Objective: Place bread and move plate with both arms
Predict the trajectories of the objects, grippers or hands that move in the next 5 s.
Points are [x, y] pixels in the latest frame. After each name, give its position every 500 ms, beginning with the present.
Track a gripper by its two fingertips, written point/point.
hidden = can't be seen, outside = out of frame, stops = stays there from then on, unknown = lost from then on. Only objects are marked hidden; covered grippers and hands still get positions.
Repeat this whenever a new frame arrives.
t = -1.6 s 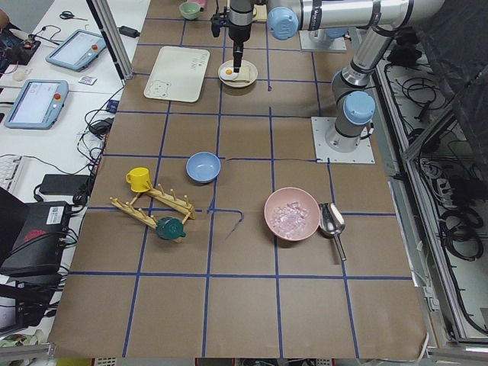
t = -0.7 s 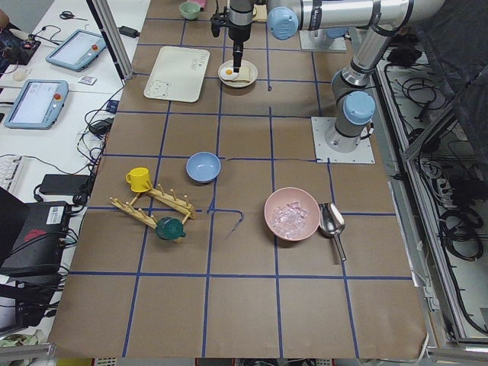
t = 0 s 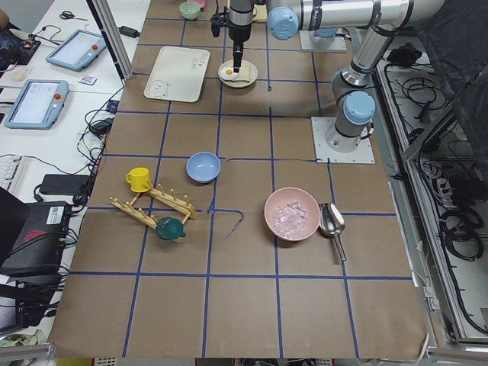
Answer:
robot's right gripper: outside outside [237, 16]/[238, 6] [243, 15]/[243, 13] [243, 14]/[243, 13] [242, 15]/[242, 12] [243, 16]/[243, 12] [243, 14]/[243, 14] [241, 5]/[241, 5] outside [238, 7]/[238, 7]

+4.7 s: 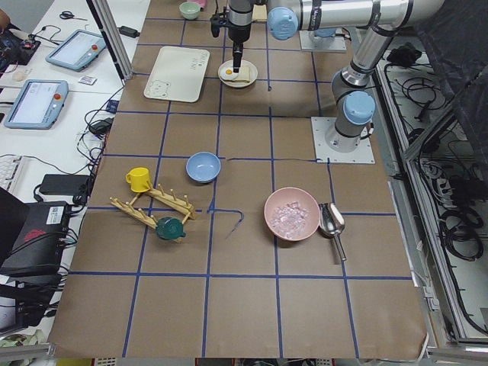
bread slice: hidden hidden hidden [236, 57] [236, 63] [236, 68] [236, 72] stops
robot's left gripper: [236, 74]/[237, 59] [236, 74]/[237, 59] [236, 74]/[236, 59] [236, 74]/[236, 59] [236, 75]/[236, 59] [236, 75]/[236, 59] [237, 76]/[237, 60] [236, 75]/[236, 59] [238, 86]/[238, 71] [231, 89]/[230, 73] [226, 90]/[227, 75]
robot's right gripper: outside [239, 20]/[239, 20] [240, 45]/[240, 45] [237, 53]/[237, 53] [237, 58]/[237, 58] [235, 61]/[236, 56] [224, 38]/[224, 26] outside outside outside outside

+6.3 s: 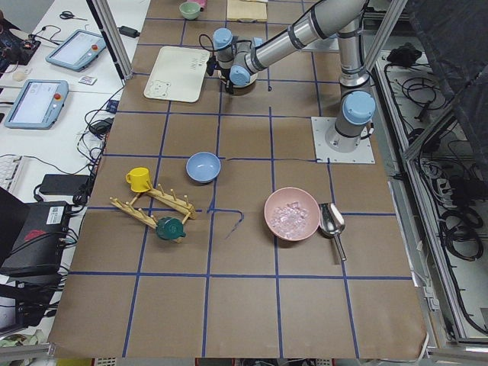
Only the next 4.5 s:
bread slice: [236, 72] [233, 71] [231, 70] [223, 67] [209, 62] [197, 63] [186, 67] [177, 69] stops
cream plate with bread and fried egg: [238, 74] [236, 72] [233, 71] [226, 68] [211, 64] [200, 65] [189, 68] [179, 70] stops
robot's left gripper: [231, 95]/[232, 86] [232, 93]/[233, 87] [230, 88]/[230, 87] [223, 80]/[223, 80] [211, 78]/[211, 77] [185, 76]/[185, 76] [175, 82]/[175, 81] [174, 83]/[175, 74] [169, 86]/[170, 69] [184, 86]/[183, 69]

